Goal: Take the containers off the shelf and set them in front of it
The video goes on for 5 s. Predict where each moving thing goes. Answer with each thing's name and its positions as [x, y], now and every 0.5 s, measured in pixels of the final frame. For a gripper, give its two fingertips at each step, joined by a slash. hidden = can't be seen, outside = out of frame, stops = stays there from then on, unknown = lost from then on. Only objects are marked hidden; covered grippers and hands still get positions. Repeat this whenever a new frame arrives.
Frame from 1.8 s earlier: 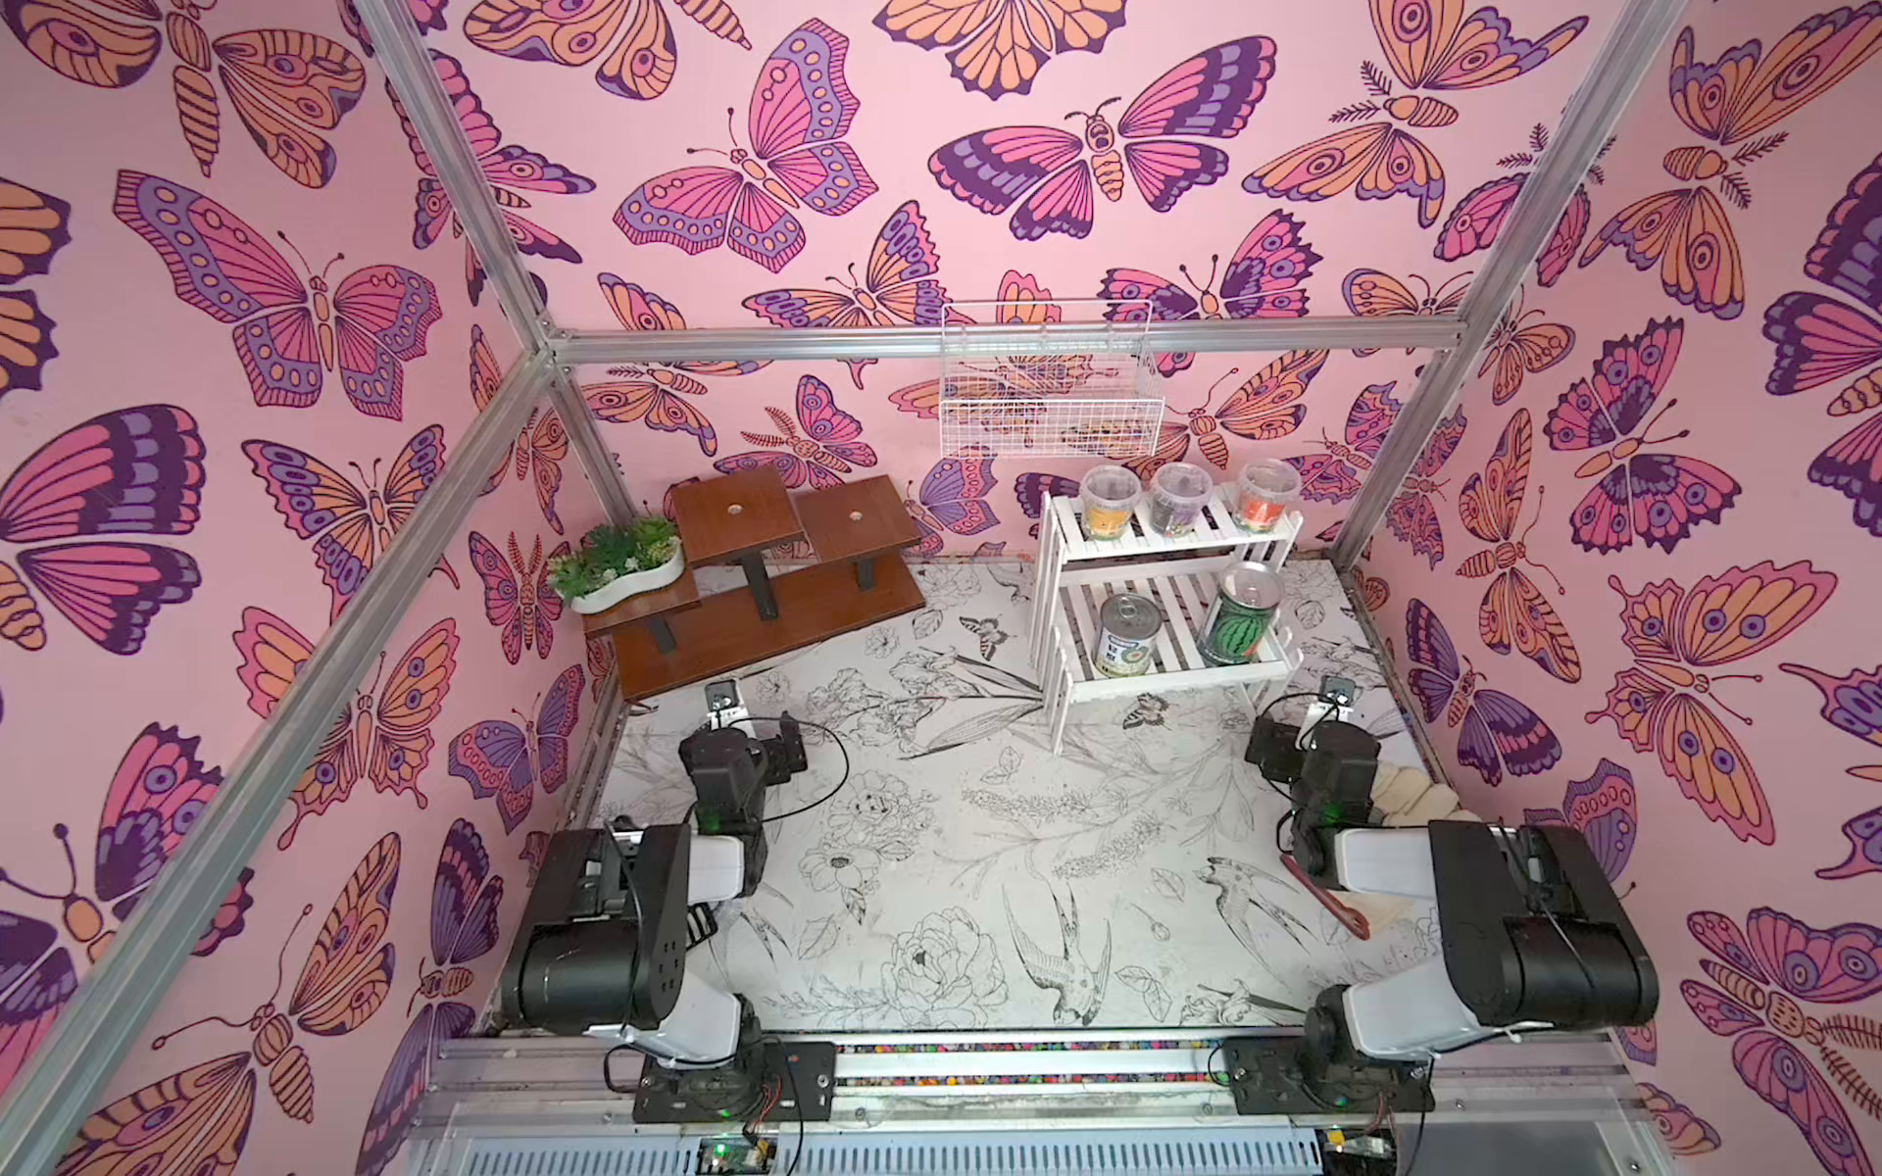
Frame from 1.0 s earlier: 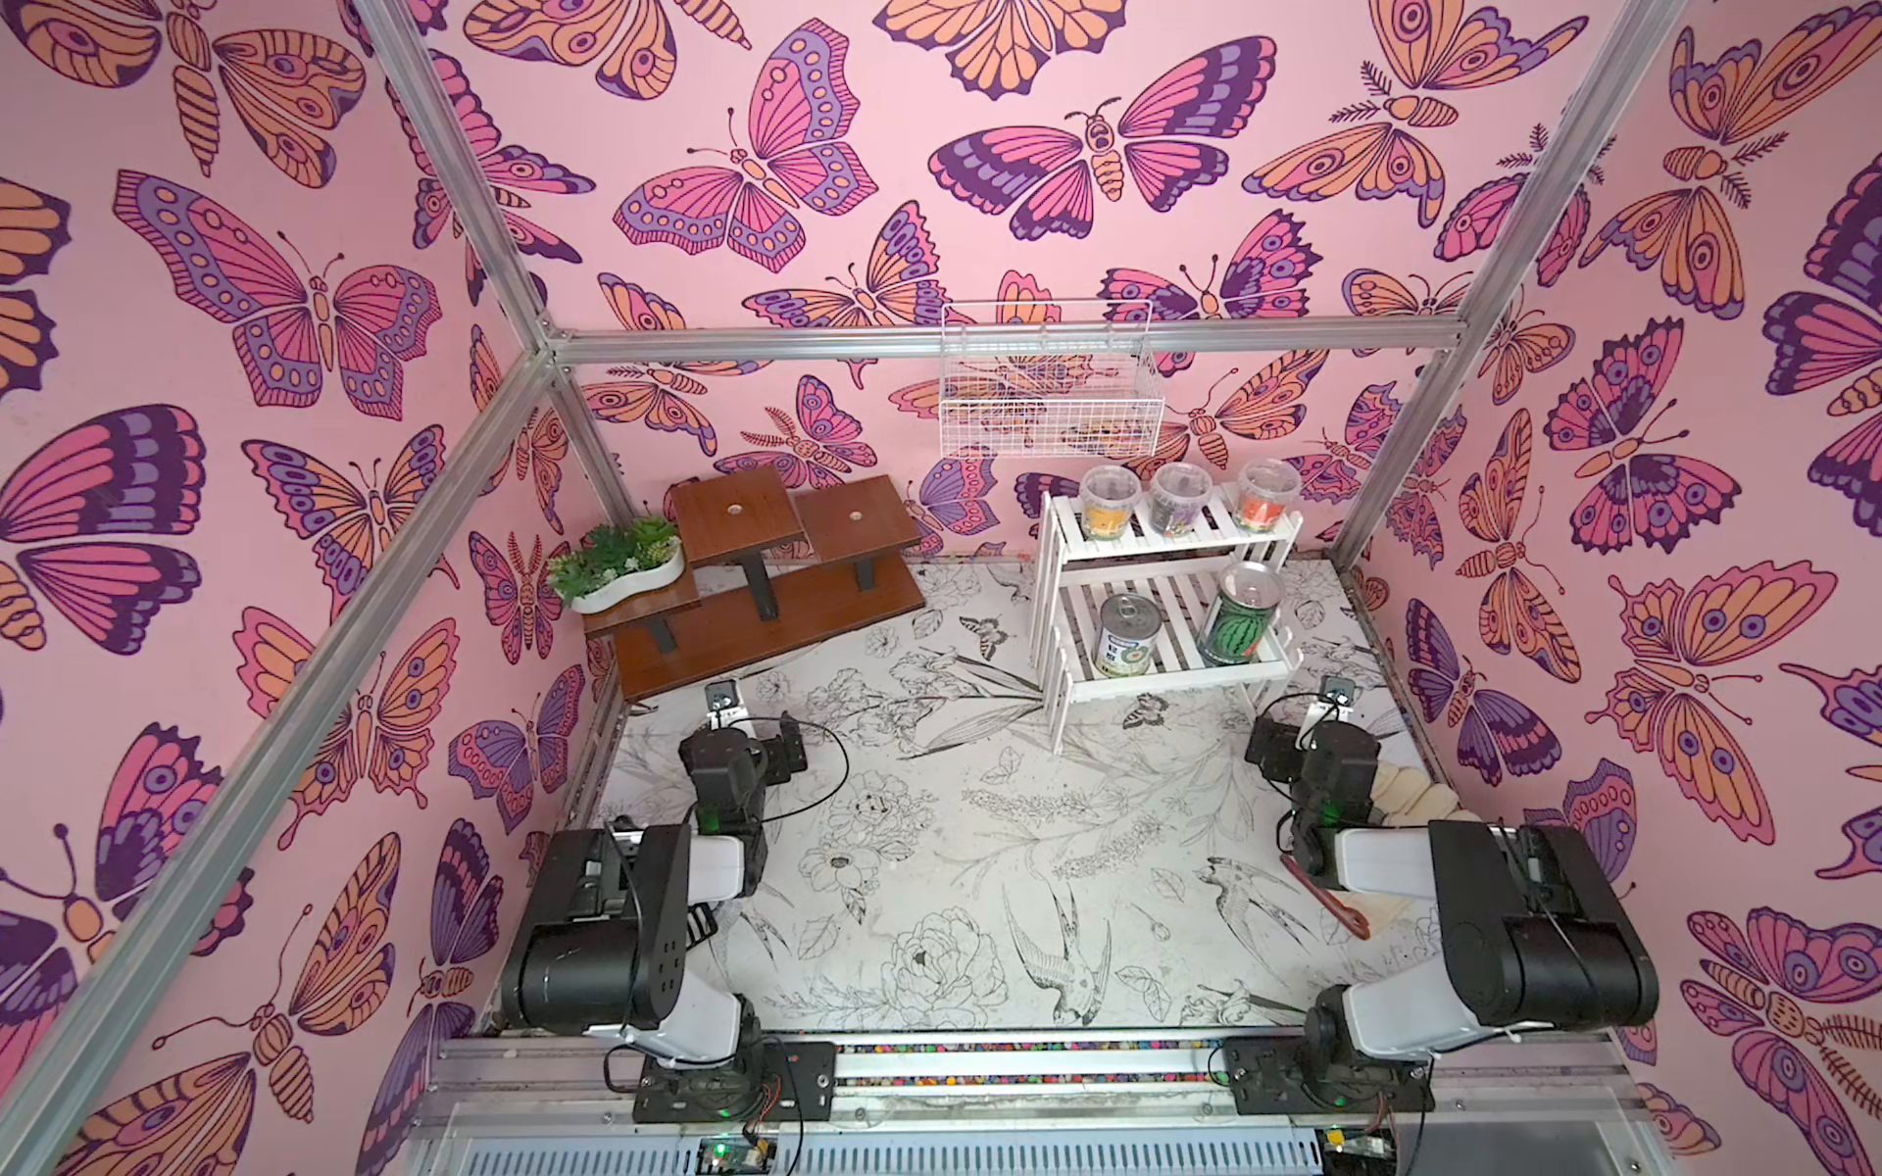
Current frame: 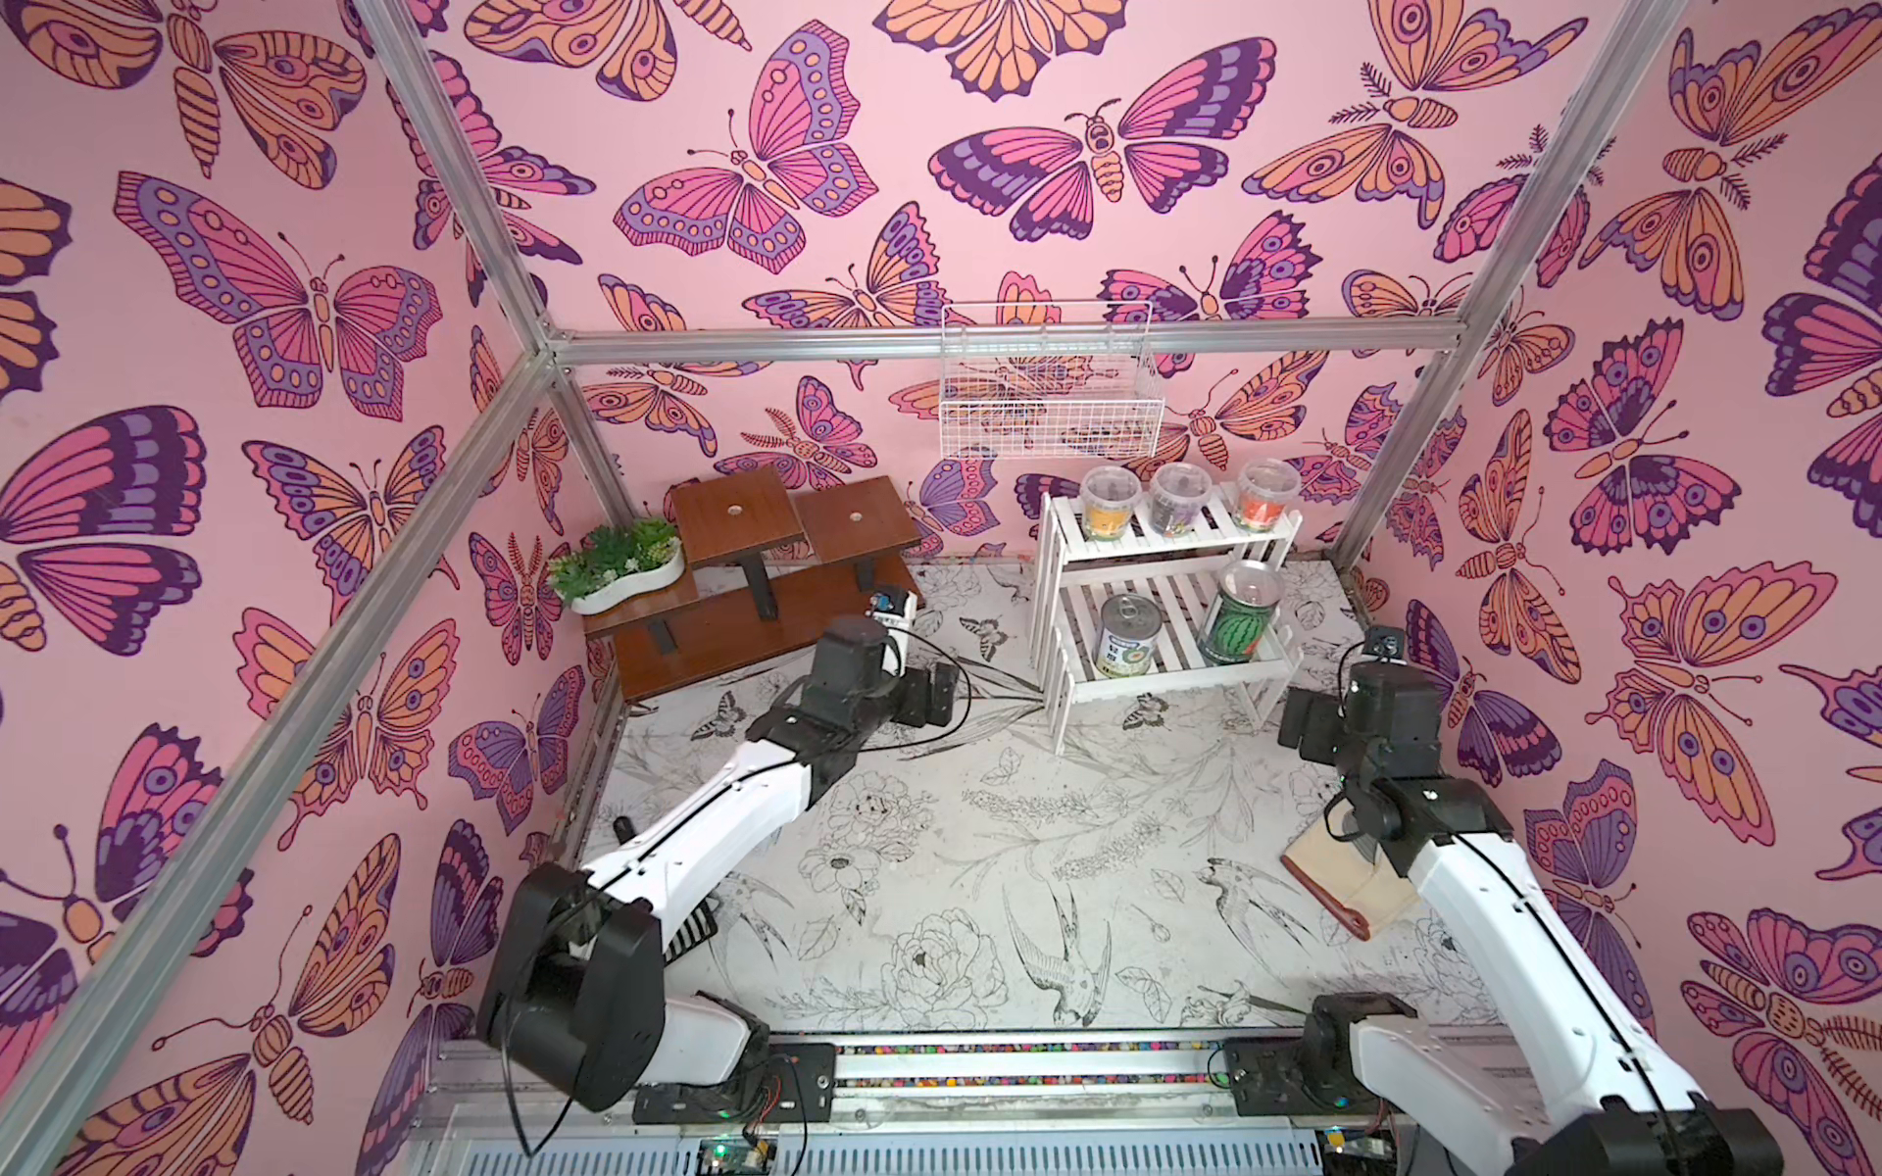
robot's left gripper: [887, 657]/[957, 671] [1000, 648]/[1065, 656] [1025, 667]/[1083, 671] [1035, 657]/[1075, 659] [1024, 651]/[1056, 652] [1020, 648]/[1047, 649] [1024, 647]/[1044, 648] [1027, 646]/[1034, 646] [1018, 647]/[1036, 647] stops
robot's right gripper: [1301, 699]/[1392, 717] [1329, 673]/[1421, 702] [1343, 679]/[1432, 716] [1323, 685]/[1407, 720] [1294, 664]/[1373, 694] [1258, 664]/[1327, 694] [1256, 667]/[1297, 684] [1256, 669]/[1264, 672] stops

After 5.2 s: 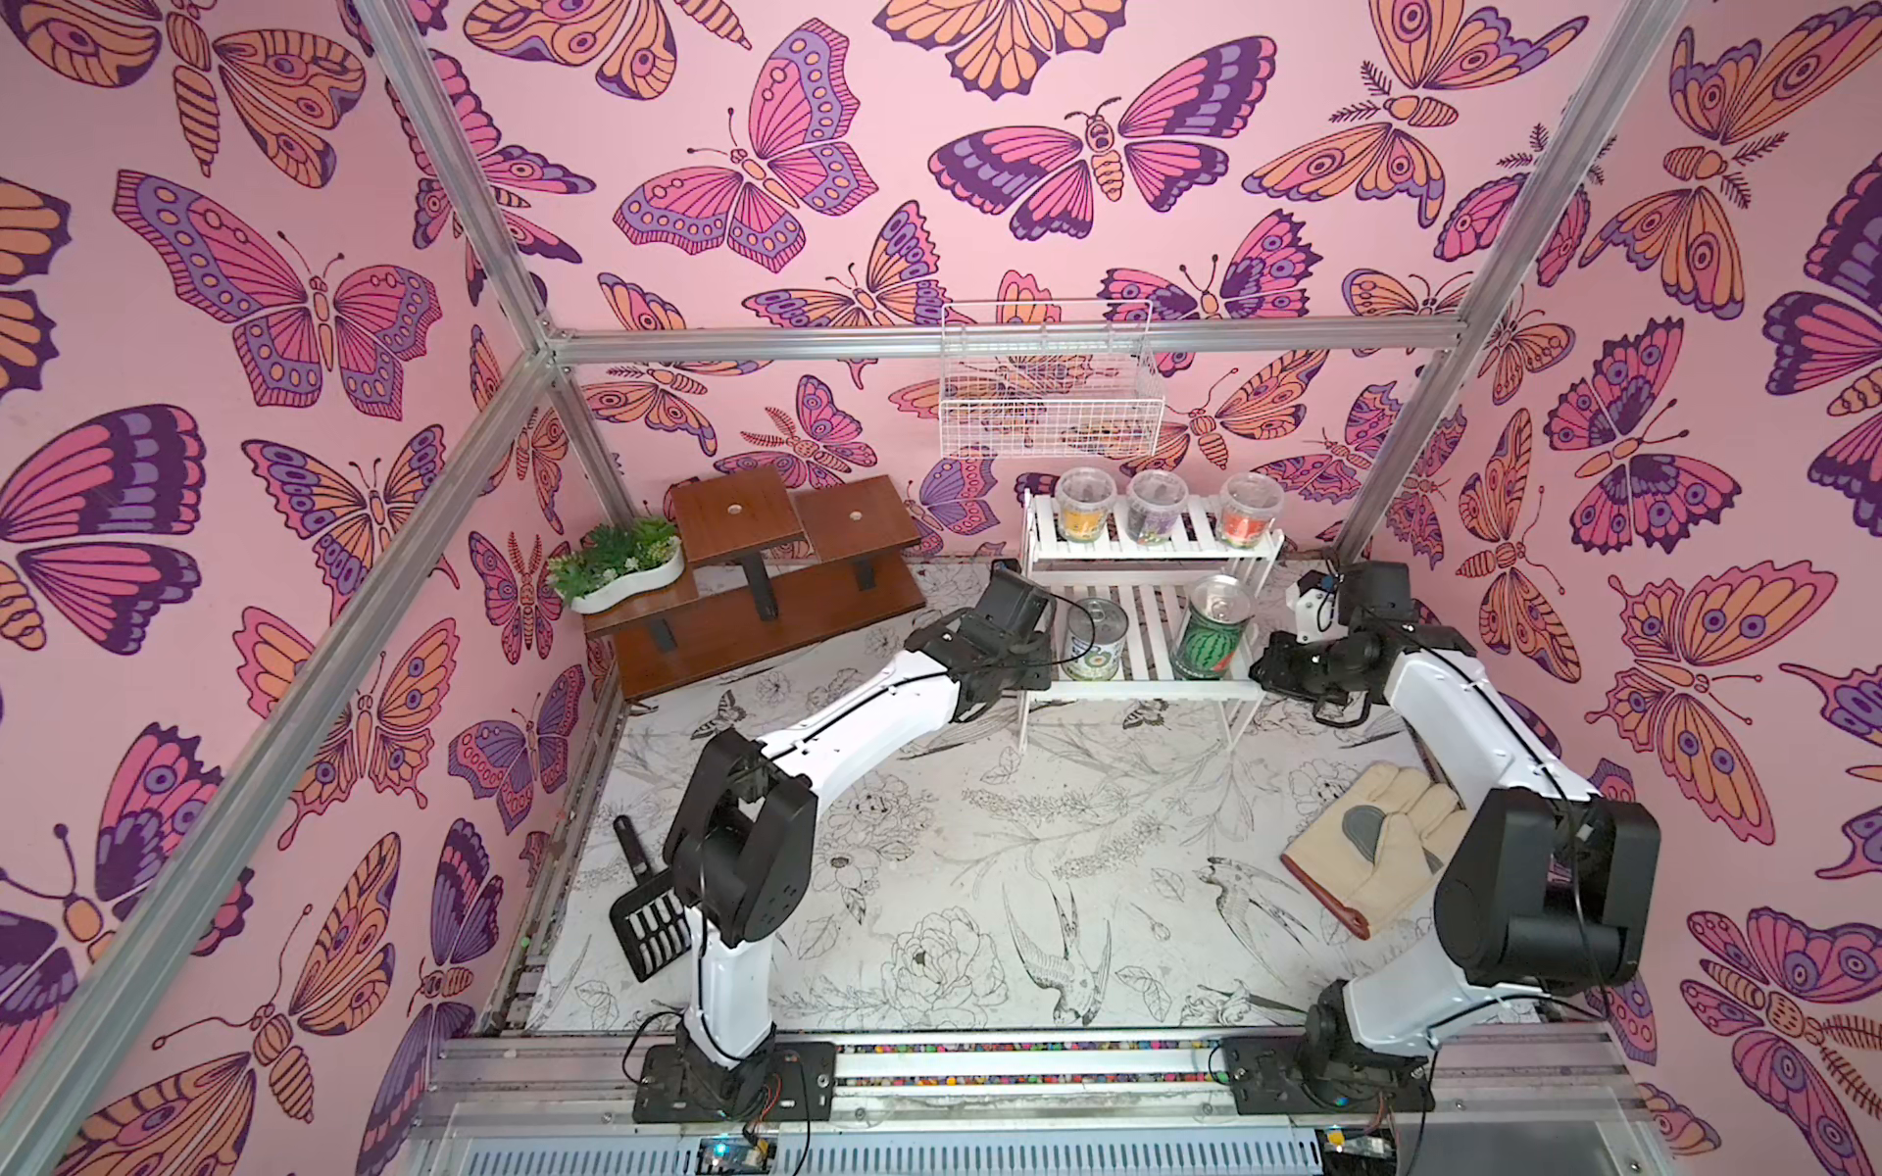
white two-tier shelf: [1144, 609] [1134, 611] [1100, 619] [1061, 627] [1044, 632] stops
clear tub with red contents: [1247, 512] [1238, 515] [1199, 519] [1157, 524] [1138, 529] stops
clear tub with dark contents: [1153, 506] [1144, 509] [1105, 514] [1060, 524] [1041, 526] stops
clear tub with yellow contents: [1082, 506] [1073, 507] [1034, 514] [989, 524] [970, 529] stops
jar with pale label: [1094, 638] [1081, 643] [1047, 649] [1011, 660] [994, 664] stops
jar with green watermelon label: [1212, 629] [1200, 633] [1165, 636] [1128, 642] [1112, 647] stops
robot's left gripper: [1019, 661]/[1042, 661] [1027, 660]/[1035, 660] [981, 671]/[988, 671] [938, 686]/[945, 685] [922, 689]/[929, 688] [888, 694]/[934, 690] [860, 713]/[937, 710] [835, 691]/[916, 688] stops
robot's right gripper: [1253, 673]/[1261, 676] [1248, 679]/[1257, 682] [1207, 683]/[1215, 685] [1167, 687]/[1175, 688] [1155, 693]/[1163, 694] [1143, 696]/[1171, 699] [1146, 667]/[1216, 670] [1165, 592]/[1237, 582] [1133, 556]/[1196, 541] [1110, 544]/[1173, 523] [1108, 522]/[1158, 503]

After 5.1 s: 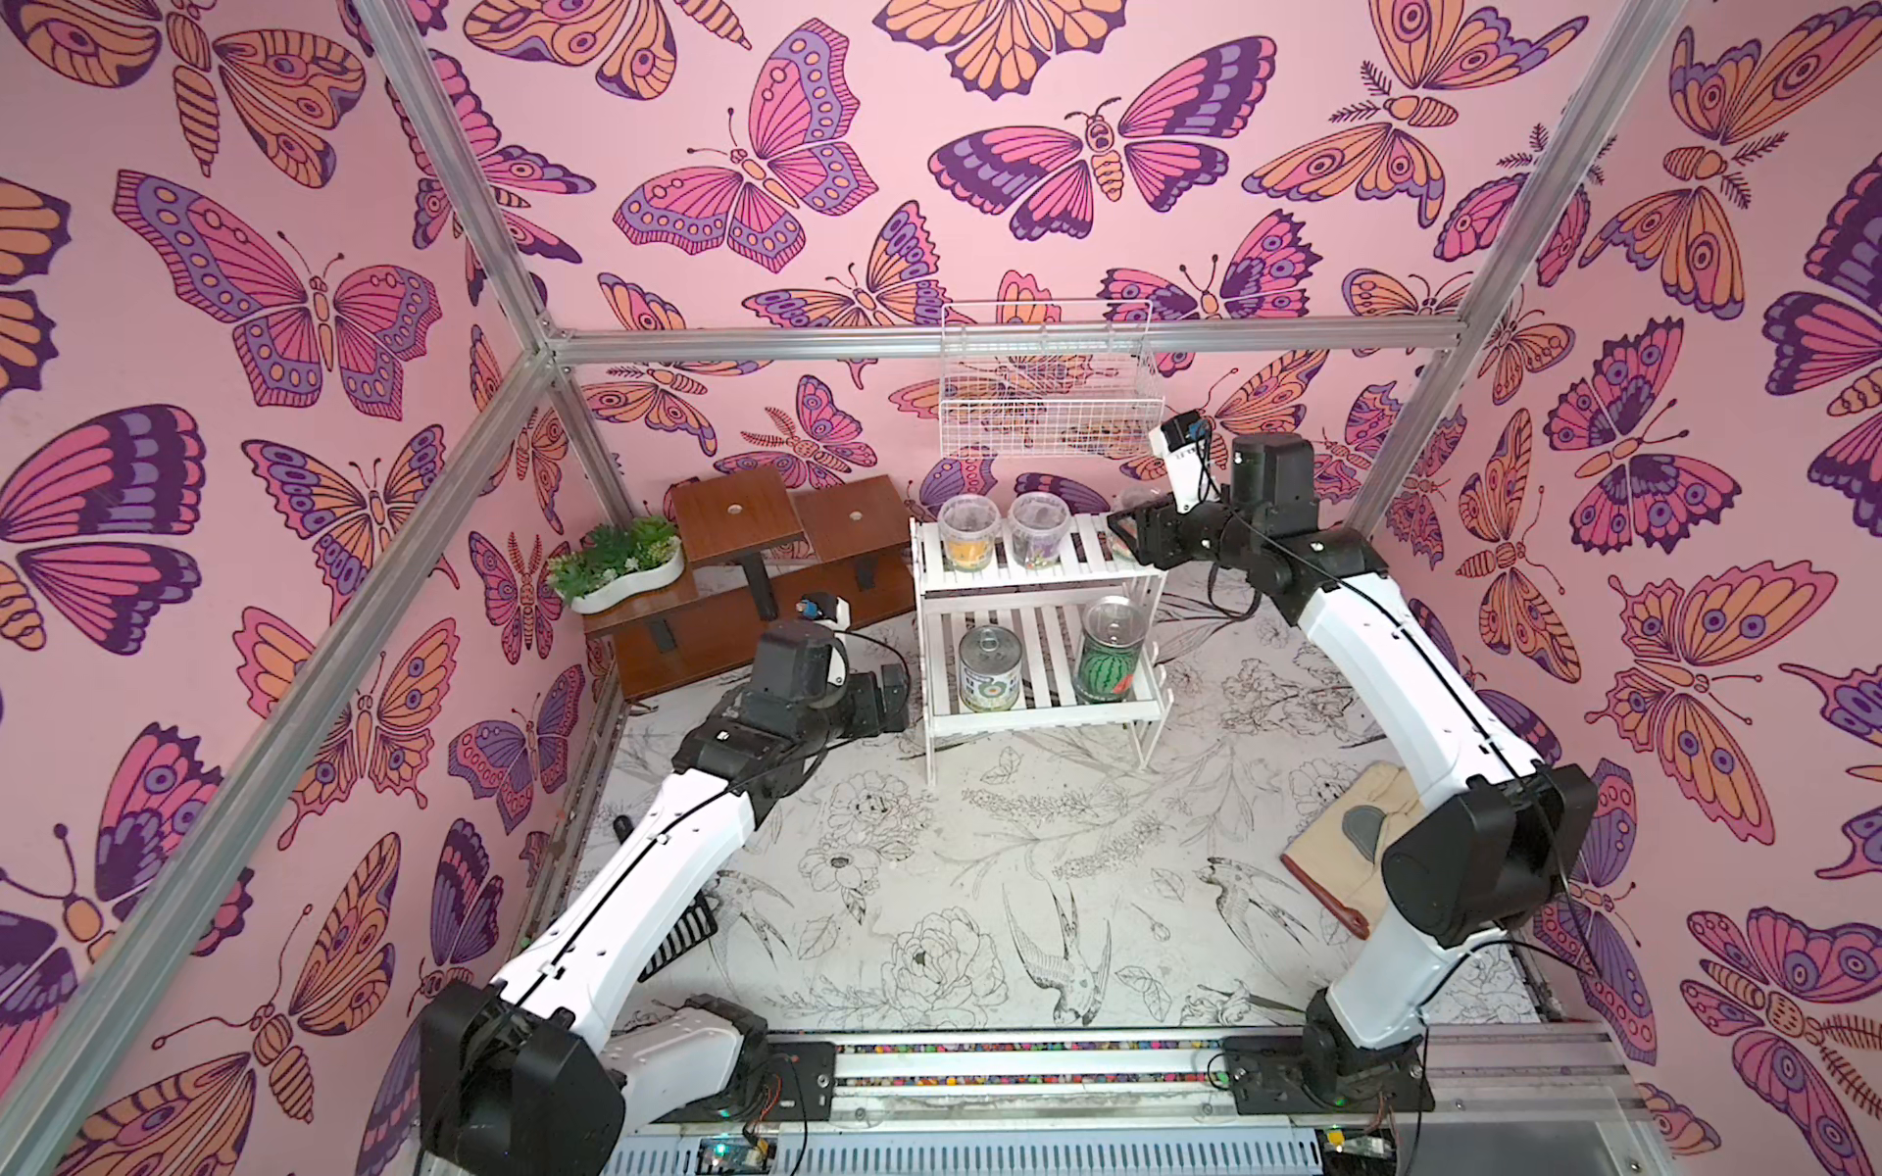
clear tub with red contents: [1141, 523] [1147, 523] [1149, 656] [1144, 759] [1135, 799] stops
robot's right gripper: [1113, 518]/[1153, 503] [1111, 520]/[1155, 503] [1137, 610]/[1183, 585] [1109, 772]/[1151, 747] [1109, 800]/[1152, 780] [1108, 804]/[1151, 786] [1103, 805]/[1157, 784] [1110, 793]/[1178, 767] [1103, 693]/[1173, 657] [1062, 583]/[1114, 540] [1038, 571]/[1089, 529]

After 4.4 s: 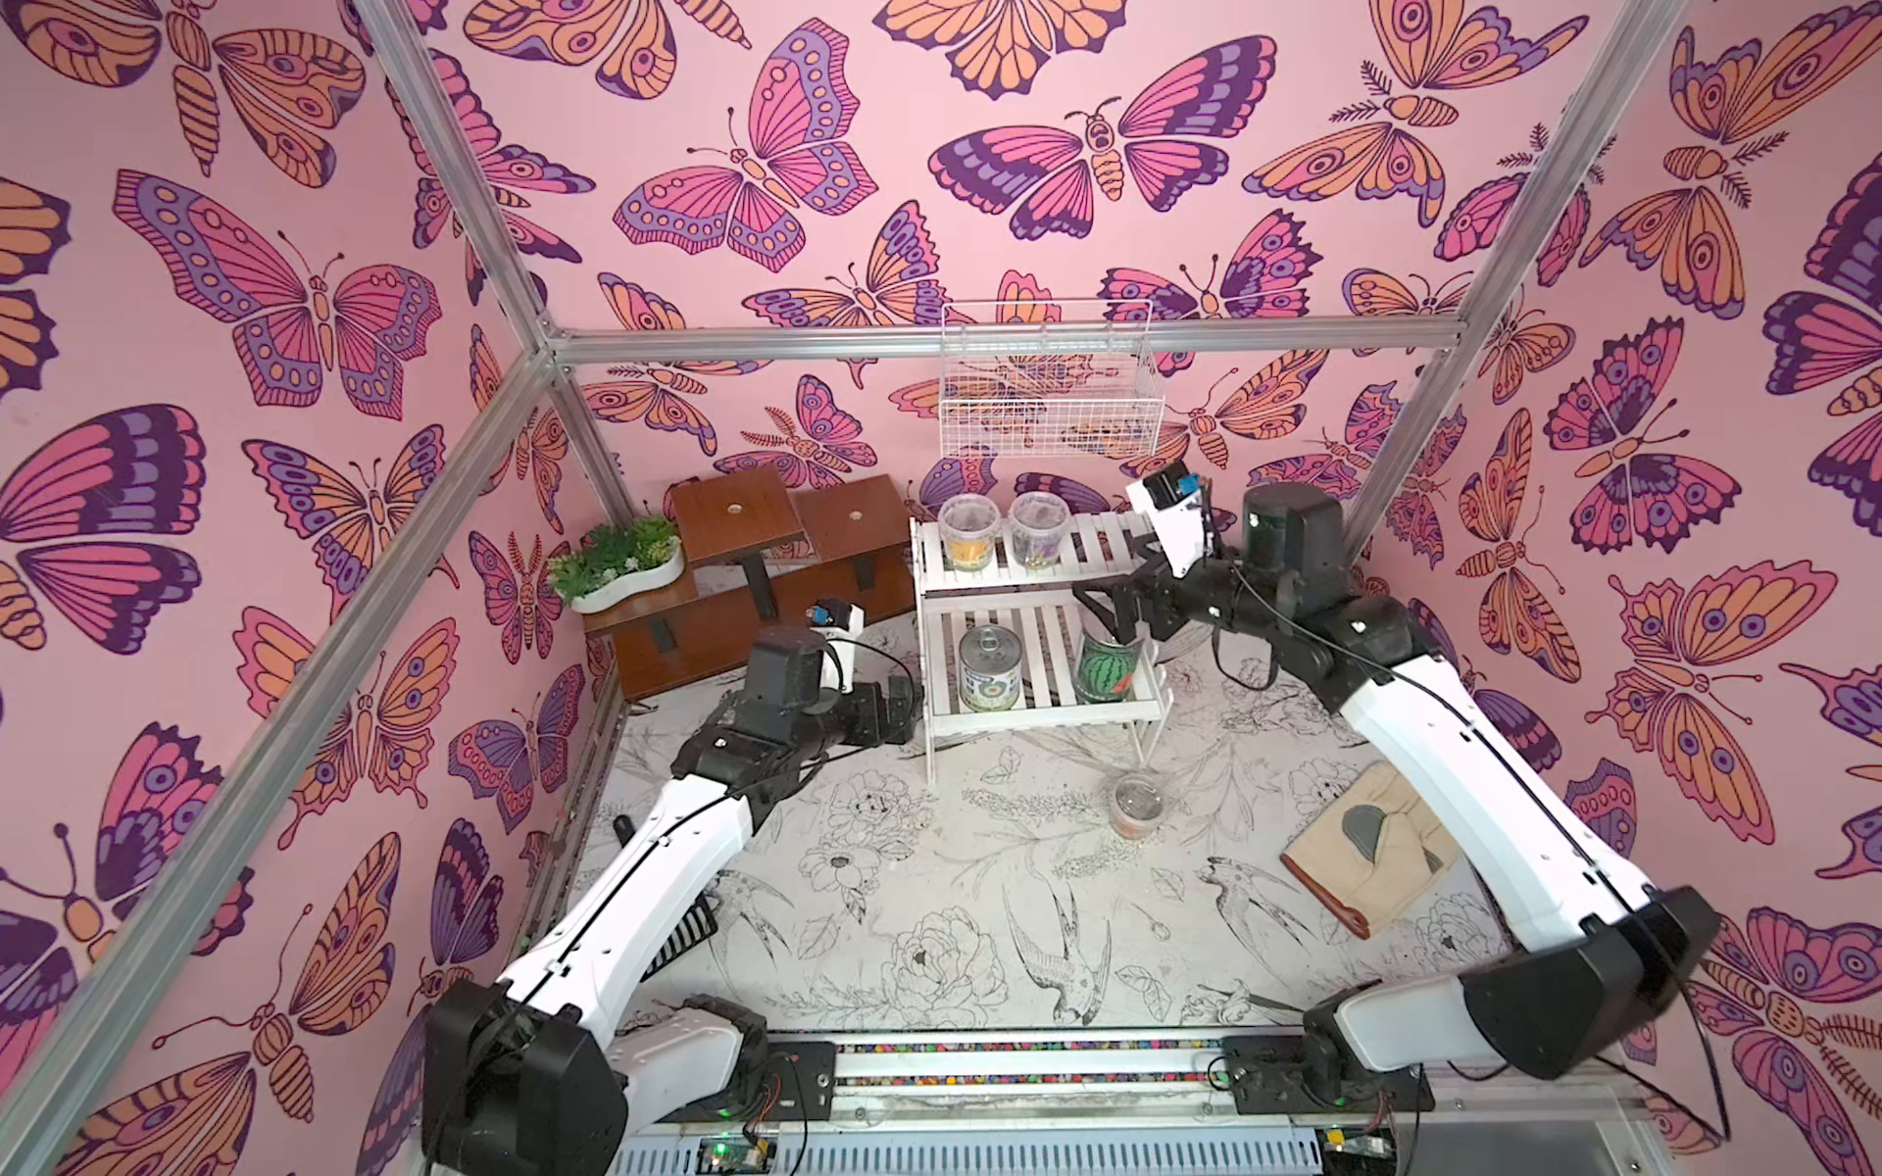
clear tub with dark contents: [1035, 529] [1035, 529] [1035, 529] [1035, 529] [1035, 529] [1035, 526] [1043, 523] [1079, 565] [1069, 691] [1051, 768] [1047, 797]
robot's right gripper: [1074, 589]/[1131, 546] [1041, 577]/[1092, 534] [1022, 542]/[1072, 501] [1009, 531]/[1054, 495] [1010, 535]/[1048, 504] [1014, 531]/[1044, 507] [1019, 523]/[1051, 499] [1055, 574]/[1087, 545] [1039, 716]/[1067, 683] [1026, 789]/[1055, 757] [1023, 809]/[1054, 781]

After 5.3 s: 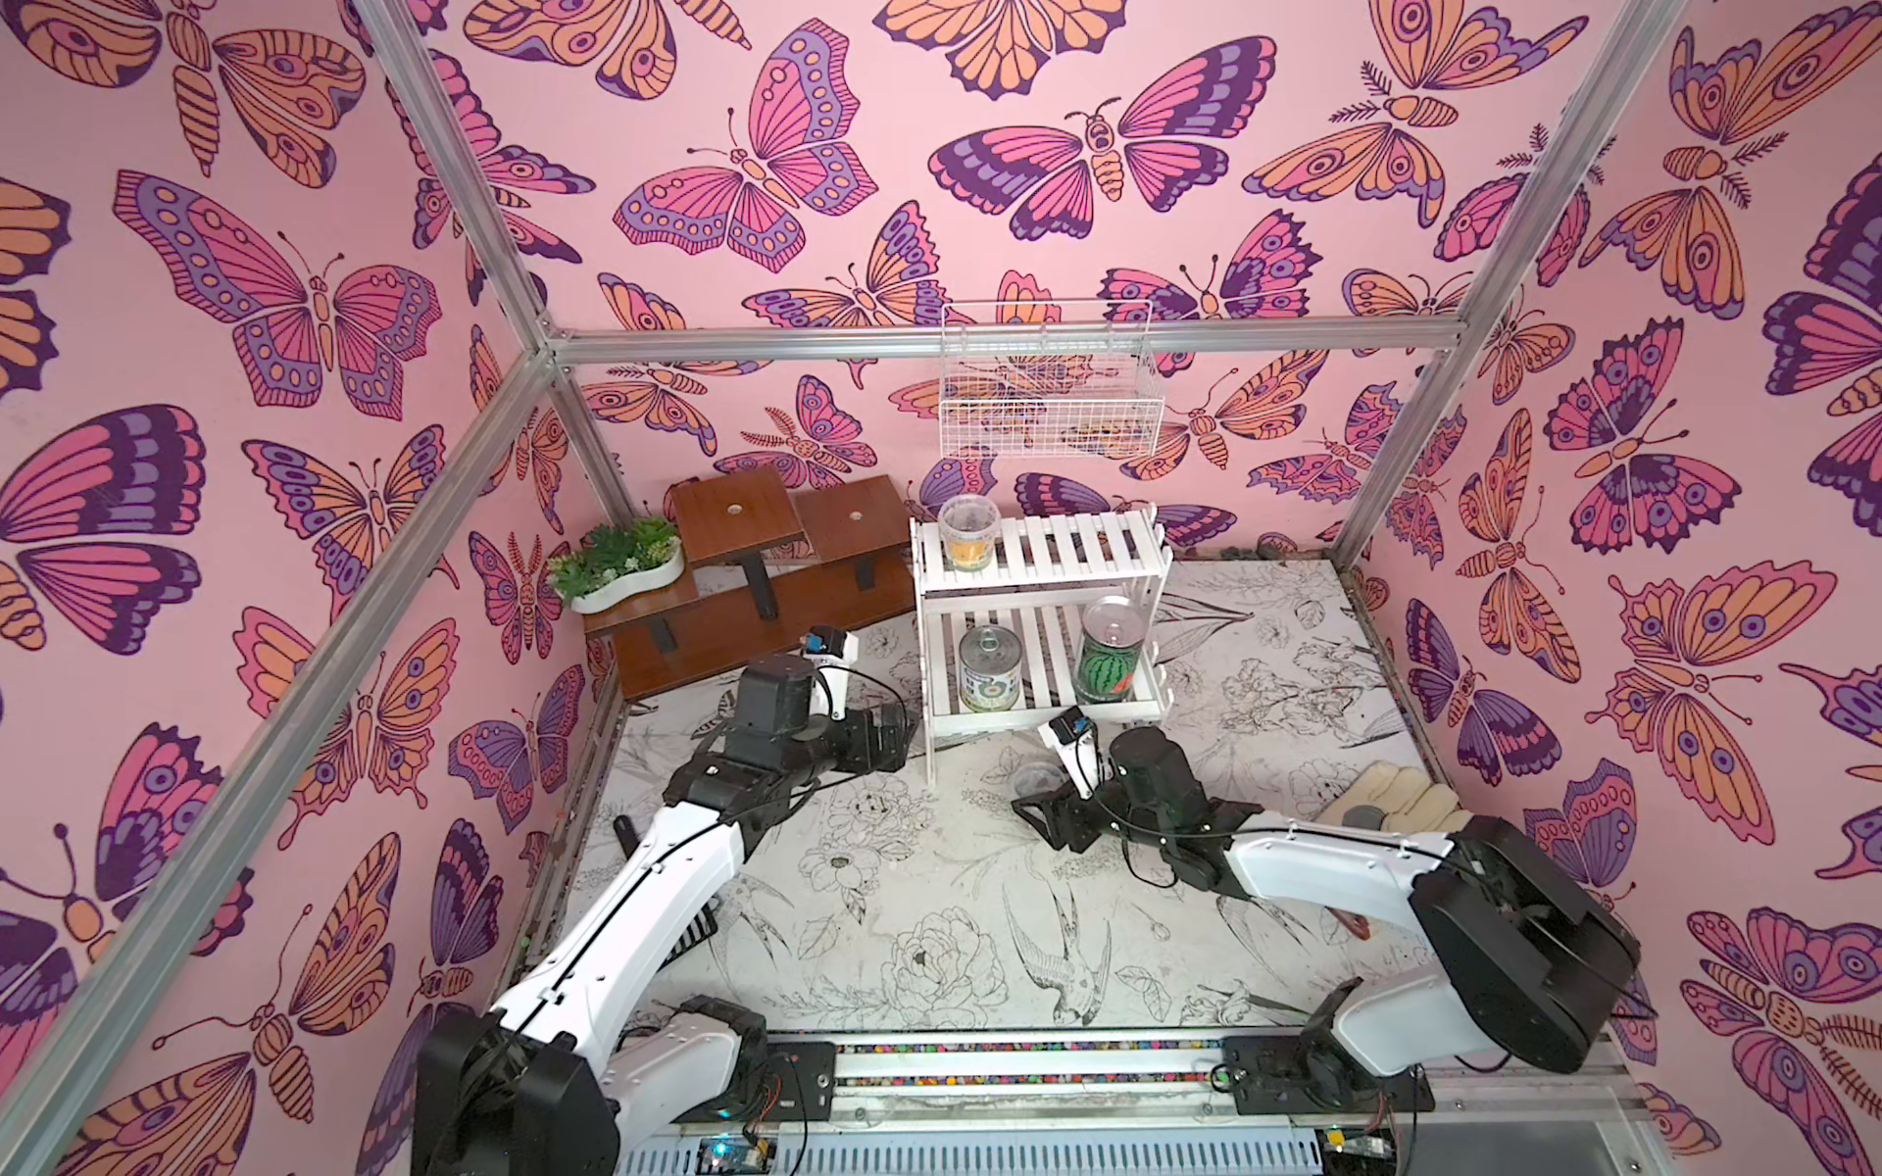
robot's left gripper: [848, 714]/[917, 719] [846, 714]/[915, 718] [845, 713]/[914, 718] [845, 712]/[914, 717] [857, 662]/[926, 673] [900, 582]/[963, 605] [919, 543]/[979, 570] [937, 522]/[996, 552] [954, 520]/[1006, 548] [958, 520]/[999, 542] [945, 516]/[988, 540]
robot's right gripper: [1016, 805]/[1049, 778] [1009, 812]/[1041, 785] [1006, 809]/[1041, 781] [1005, 809]/[1051, 772] [1007, 791]/[1056, 749] [1027, 783]/[1079, 734] [1063, 761]/[1118, 716] [1078, 746]/[1133, 707] [1085, 739]/[1141, 702] [1093, 733]/[1149, 698] [1110, 720]/[1167, 689]

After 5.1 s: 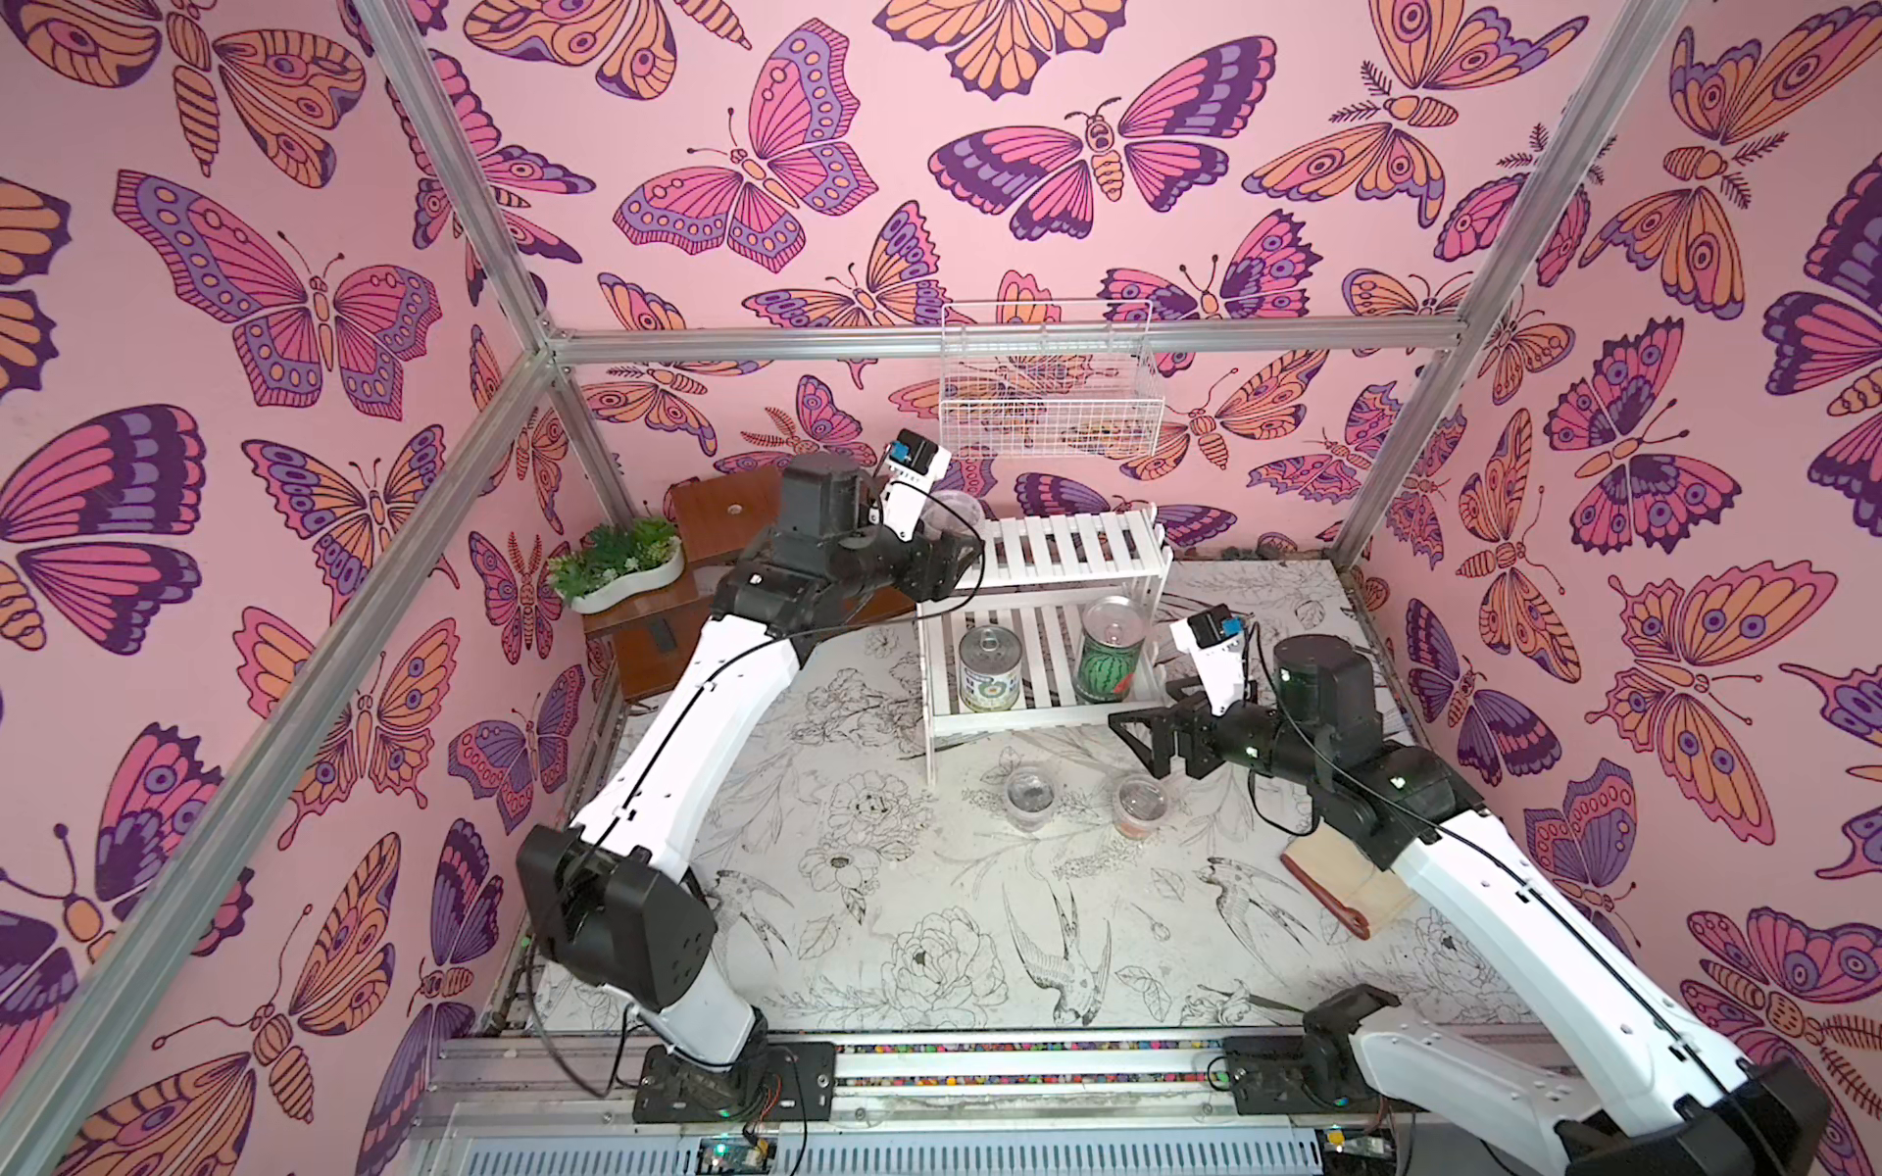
clear tub with yellow contents: [953, 532] [942, 625] [938, 710] [938, 760] [938, 783] [937, 795] stops
robot's left gripper: [942, 523]/[985, 547] [930, 623]/[975, 651] [929, 706]/[972, 735] [928, 751]/[970, 779] [926, 772]/[968, 795] [925, 780]/[967, 802] [921, 799]/[962, 817] [918, 791]/[969, 814] [908, 779]/[971, 808] [899, 741]/[967, 771] [872, 723]/[942, 744]
robot's right gripper: [1111, 720]/[1167, 689] [1112, 722]/[1166, 690] [1123, 731]/[1178, 697] [1128, 736]/[1183, 702] [1132, 744]/[1188, 710] [1136, 744]/[1194, 710] [1135, 743]/[1194, 710] [1130, 742]/[1189, 711] [1131, 734]/[1191, 706] [1120, 687]/[1183, 660] [1101, 648]/[1163, 618]

